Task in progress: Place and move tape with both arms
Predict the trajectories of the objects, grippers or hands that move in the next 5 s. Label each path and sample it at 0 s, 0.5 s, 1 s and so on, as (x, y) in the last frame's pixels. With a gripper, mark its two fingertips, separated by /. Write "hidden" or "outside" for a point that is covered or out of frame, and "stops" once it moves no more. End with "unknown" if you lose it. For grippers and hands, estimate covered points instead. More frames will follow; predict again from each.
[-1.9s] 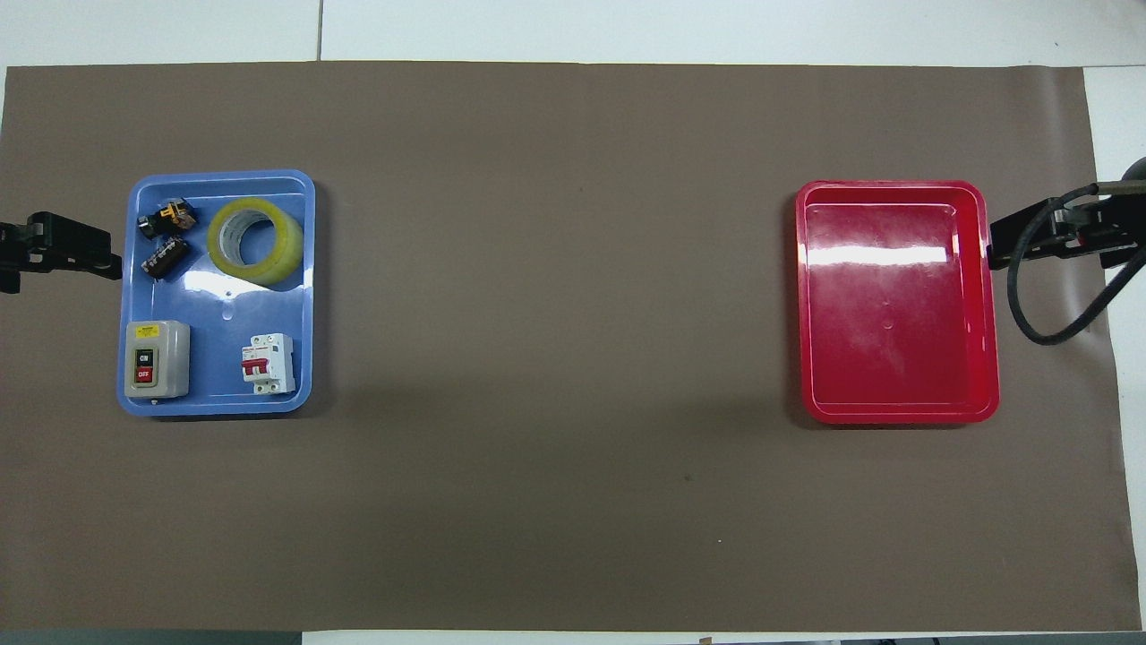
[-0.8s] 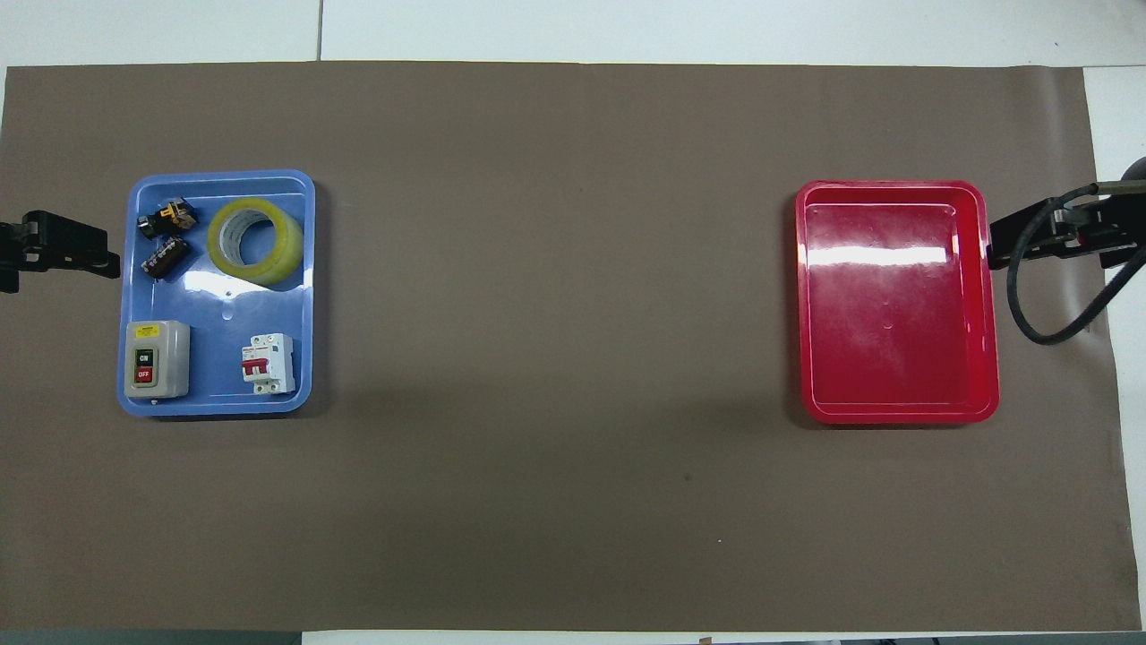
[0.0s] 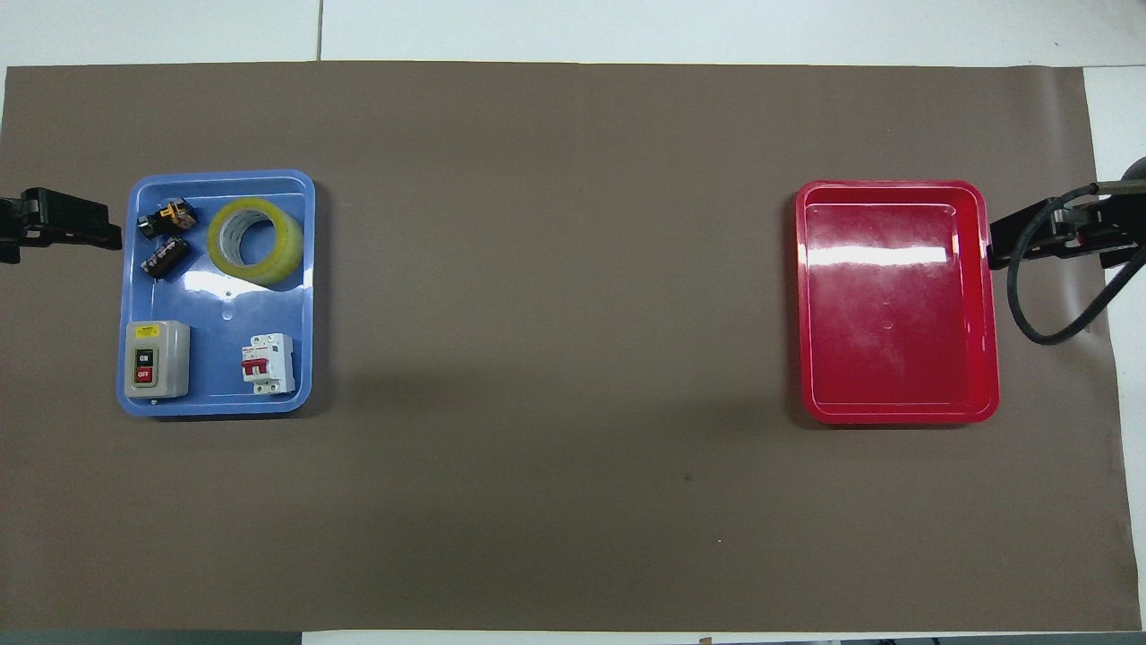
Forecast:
yellow tape roll: (256, 242) (256, 242) (256, 242) (256, 242) (256, 242) (245, 234) (335, 245) (461, 284) (570, 317) (587, 321) (587, 321)
robot's left gripper: (106, 236)/(10, 250) (177, 229)/(95, 236) (229, 218)/(160, 224) (235, 230)/(171, 234) (241, 244)/(197, 246) (214, 234)/(199, 235) (289, 244)/(273, 247) (467, 301)/(452, 304) (541, 319)/(527, 323) (565, 320)/(544, 325) (562, 278)/(497, 299)
robot's right gripper: (1104, 254)/(997, 256) (1104, 254)/(997, 256) (1103, 254)/(997, 256) (1103, 254)/(997, 256) (1103, 255)/(996, 256) (1103, 255)/(996, 256) (1103, 255)/(996, 256) (1101, 256)/(995, 258) (1101, 256)/(995, 258) (1101, 256)/(995, 258) (1078, 242)/(975, 245)

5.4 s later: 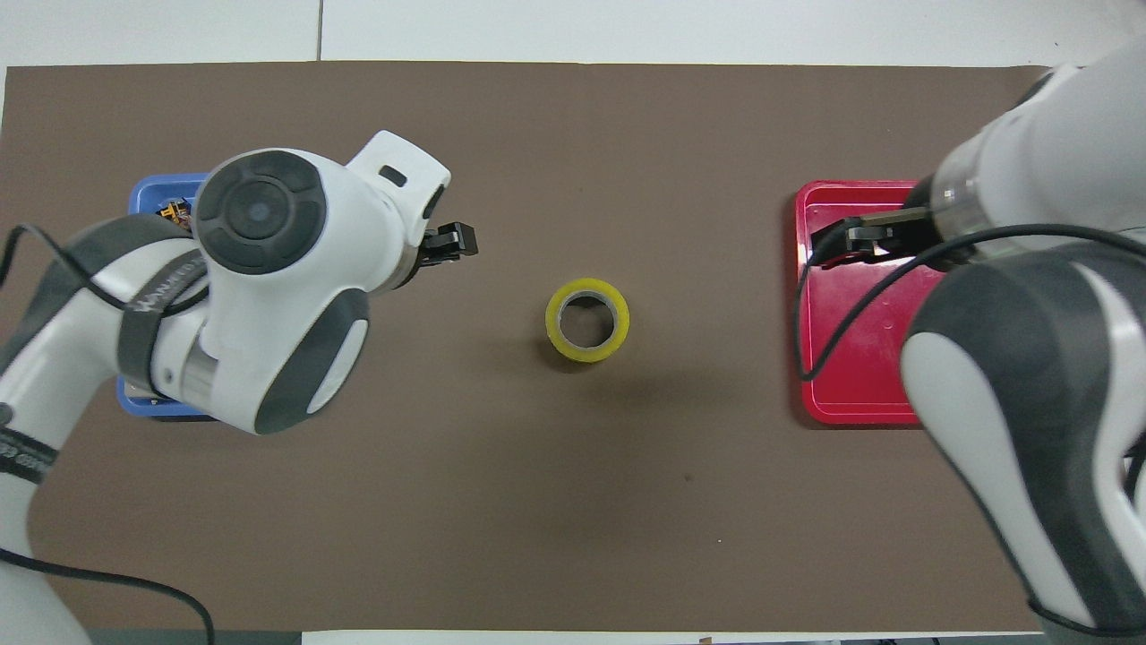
yellow tape roll: (587, 321) (587, 321) (587, 321) (587, 321) (588, 321) (593, 318) (660, 262) (829, 226) (896, 255) (902, 291) (896, 303)
robot's left gripper: (449, 247)/(373, 264) (248, 253)/(161, 274) (145, 261)/(48, 273) (151, 274)/(55, 285) (110, 281)/(14, 293) (84, 276)/outside (88, 269)/outside stops
robot's right gripper: (917, 250)/(824, 257) (699, 262)/(623, 269) (649, 297)/(586, 314) (648, 302)/(589, 322) (642, 306)/(596, 322) (628, 309)/(615, 313) (692, 257)/(677, 260) (886, 216)/(870, 219) (939, 253)/(924, 256) (934, 285)/(920, 287) (935, 296)/(912, 300)

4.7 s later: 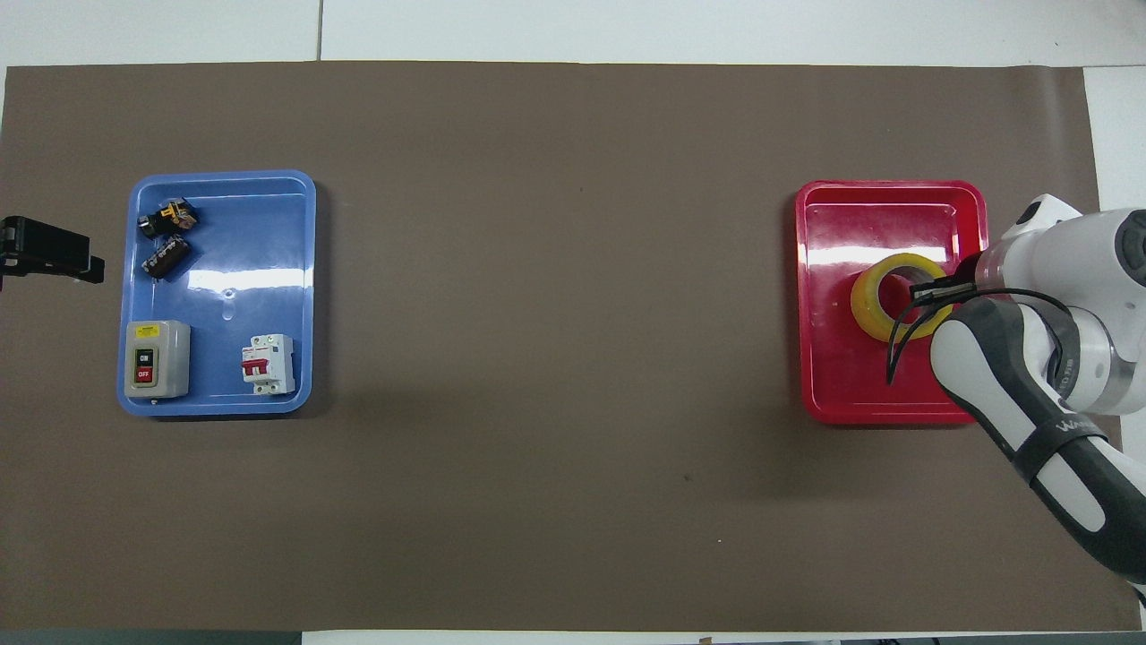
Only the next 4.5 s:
robot's right gripper: (933, 291)/(919, 294) (950, 285)/(906, 293) (1005, 220)/(926, 226) (1055, 219)/(958, 218) (1113, 256)/(1005, 254) (1127, 263)/(1016, 262) stops

